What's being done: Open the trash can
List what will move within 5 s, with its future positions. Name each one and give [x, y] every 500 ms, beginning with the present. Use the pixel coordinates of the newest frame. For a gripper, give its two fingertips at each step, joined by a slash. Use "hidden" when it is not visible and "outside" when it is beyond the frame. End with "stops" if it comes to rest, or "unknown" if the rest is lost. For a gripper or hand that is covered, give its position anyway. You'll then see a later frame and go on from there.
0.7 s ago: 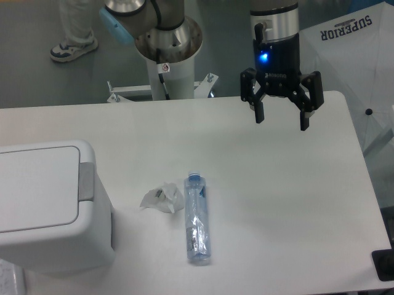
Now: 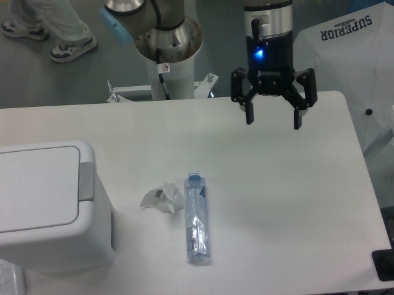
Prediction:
gripper: [297, 127]/[254, 122] [280, 132]/[231, 131] [211, 158]/[161, 156] [179, 166]/[129, 164] [158, 181]/[109, 179] [148, 188]/[99, 186] [143, 190]/[94, 187] [142, 192]/[93, 189] [142, 193]/[94, 191] [143, 192]/[90, 188] [209, 180]/[155, 180]

